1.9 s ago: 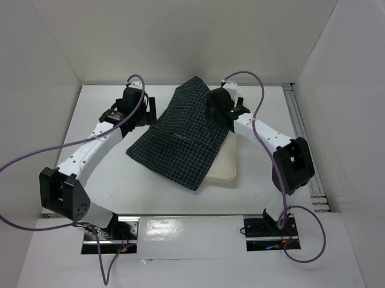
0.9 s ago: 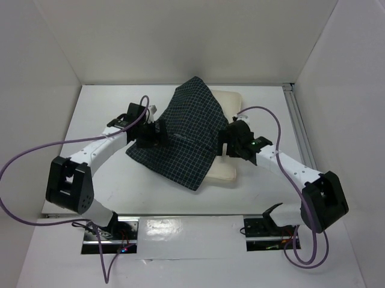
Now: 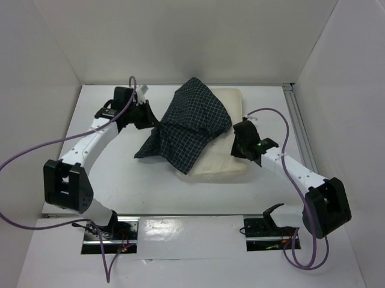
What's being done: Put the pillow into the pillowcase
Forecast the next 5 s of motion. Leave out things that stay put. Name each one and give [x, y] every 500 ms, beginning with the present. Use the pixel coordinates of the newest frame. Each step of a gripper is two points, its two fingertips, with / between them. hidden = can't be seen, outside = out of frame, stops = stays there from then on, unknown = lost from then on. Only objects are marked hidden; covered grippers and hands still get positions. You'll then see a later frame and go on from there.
cream pillow: [211, 134] [233, 133] [233, 133] [233, 133] [233, 133] [233, 133] [233, 133] [233, 133] [233, 133] [239, 133] [243, 132]
dark checked pillowcase: [187, 125] [189, 128] [184, 136] [183, 137] [185, 136] [155, 110] [133, 111] [142, 128] [147, 137] stops
robot's left gripper: [160, 124]/[160, 124] [161, 133]/[172, 134] [125, 137]/[142, 130] [126, 153]/[141, 144] [137, 146]/[137, 146] [98, 82]/[98, 82] [107, 111]/[107, 111] [110, 142]/[123, 134] [123, 142]/[135, 135] [126, 143]/[138, 135] [132, 147]/[144, 140]
robot's right gripper: [236, 151]/[236, 151] [244, 117]/[263, 124] [205, 143]/[223, 144] [199, 151]/[217, 151] [205, 149]/[206, 149] [174, 84]/[174, 84] [156, 106]/[156, 106] [182, 119]/[197, 118] [210, 149]/[228, 147] [233, 148]/[238, 148] [193, 125]/[212, 122]

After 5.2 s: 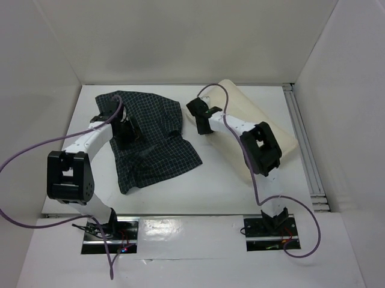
cream pillow: [243, 131] [255, 137] [255, 137] [255, 137] [255, 137] [255, 137] [257, 137] [263, 137] [262, 136] [267, 136] [269, 136]
dark checked pillowcase: [147, 137] [147, 137] [146, 138] [142, 137] [139, 138] [136, 142] [135, 142] [135, 142] [135, 142] [143, 146] [149, 151]
robot's left gripper: [132, 147]/[145, 141] [123, 144]/[139, 135] [110, 144]/[123, 134] [113, 142]/[113, 142] [108, 166]/[110, 163] [117, 142]/[131, 135] [133, 142]/[149, 138] [151, 159]/[161, 159] [163, 169]/[173, 169] [189, 177]/[189, 177] [178, 156]/[180, 157]
robot's right gripper: [207, 132]/[209, 132] [212, 148]/[230, 145] [163, 164]/[179, 156] [171, 161]/[171, 161] [186, 129]/[186, 129] [189, 147]/[207, 141] [207, 130]/[208, 130] [224, 111]/[224, 111] [225, 112]/[225, 112] [236, 109]/[236, 109] [236, 109]/[236, 109]

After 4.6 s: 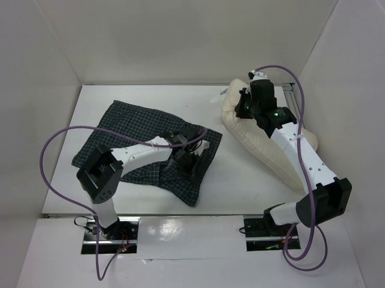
cream pillow: [269, 136] [268, 136] [268, 137] [268, 137] [268, 137] [268, 137] [263, 140] [242, 152] [230, 160] [225, 159] [221, 156]
robot's left gripper: [192, 180]/[194, 181] [166, 156]/[180, 159] [156, 167]/[167, 171] [162, 159]/[171, 162] [166, 156]/[172, 158] [167, 156]/[167, 156] [163, 140]/[163, 140] [163, 134]/[163, 134] [162, 131]/[162, 131] [160, 139]/[160, 139] [160, 138]/[160, 138]
robot's right gripper: [237, 109]/[237, 109] [237, 110]/[237, 110] [236, 111]/[236, 111] [236, 111]/[236, 111] [236, 111]/[236, 111] [236, 111]/[236, 111] [233, 114]/[233, 114] [193, 153]/[193, 153] [189, 166]/[189, 166] [180, 150]/[180, 150] [175, 147]/[175, 147]

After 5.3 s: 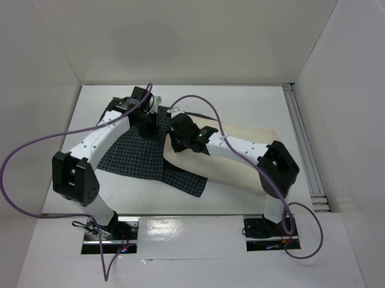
cream pillow: [220, 154] [220, 154] [221, 154] [220, 153] [219, 153] [215, 152] [213, 151] [213, 151] [213, 151] [213, 151] [210, 149]
dark checked pillowcase: [152, 148] [149, 145] [149, 144] [148, 144] [147, 142] [143, 144] stops
robot's left gripper: [160, 140]/[160, 140] [151, 162]/[166, 159] [152, 165]/[167, 163] [158, 160]/[158, 160] [159, 151]/[159, 151] [162, 153]/[162, 153] [152, 157]/[164, 156] [153, 131]/[169, 129] [159, 119]/[173, 117] [172, 114]/[172, 114] [176, 115]/[176, 115]
robot's right gripper: [174, 145]/[174, 145] [173, 146]/[173, 146] [173, 146]/[173, 146] [173, 146]/[173, 146] [170, 145]/[170, 145] [163, 140]/[163, 140] [165, 142]/[181, 138] [209, 123]/[228, 126] [237, 130]/[255, 137] [241, 134]/[259, 143] [244, 142]/[245, 143]

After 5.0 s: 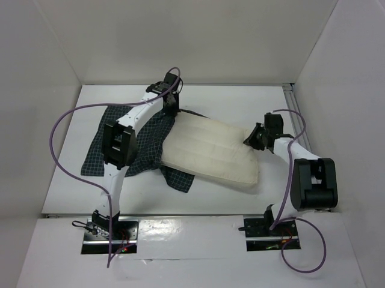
cream pillow: [210, 149] [205, 155] [207, 162] [207, 154] [207, 151] [207, 151] [207, 151] [212, 130] [211, 124] [206, 131] [202, 137]
dark checked pillowcase: [141, 143] [146, 136] [151, 132] [145, 137] [143, 138] [143, 138] [142, 137] [146, 137] [144, 142] [140, 147] [135, 153]
robot's left gripper: [176, 115]/[176, 115] [192, 117]/[192, 117] [195, 120]/[211, 123] [140, 118]/[158, 115] [138, 179]/[153, 171] [151, 184]/[163, 179] [160, 178]/[160, 178] [184, 149]/[184, 149] [185, 175]/[186, 175] [177, 145]/[179, 145] [150, 129]/[165, 125]
robot's right gripper: [244, 142]/[245, 143] [237, 142]/[238, 143] [237, 152]/[253, 158] [216, 120]/[237, 121] [176, 155]/[193, 142] [174, 159]/[190, 146] [180, 160]/[183, 157] [187, 117]/[187, 117] [186, 146]/[186, 146] [207, 114]/[225, 116] [224, 123]/[238, 129]

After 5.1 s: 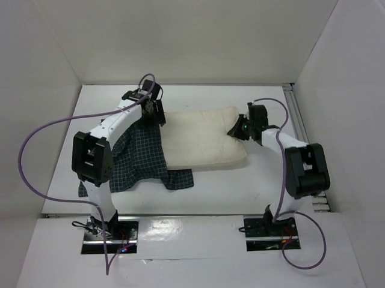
cream pillow: [200, 139] [191, 152] [186, 157] [186, 157] [188, 157] [191, 158] [186, 159] [177, 160] [176, 160] [173, 163] [170, 166]
dark checked pillowcase: [134, 154] [121, 155] [115, 155] [115, 155] [125, 145] [138, 134] [140, 124] [131, 121] stops
robot's left gripper: [146, 128]/[161, 125] [146, 113]/[161, 113] [139, 121]/[151, 121] [146, 120]/[146, 120] [186, 118]/[186, 118] [193, 120]/[205, 121] [185, 122]/[196, 124] [162, 129]/[181, 128] [178, 132]/[178, 132] [172, 134]/[172, 134] [171, 136]/[171, 136]
robot's right gripper: [228, 134]/[229, 134] [217, 156]/[233, 160] [219, 156]/[237, 161] [214, 157]/[231, 161] [221, 148]/[221, 148] [223, 170]/[223, 170] [203, 175]/[204, 175] [205, 156]/[224, 152] [218, 136]/[236, 139] [195, 110]/[209, 111] [179, 127]/[192, 126]

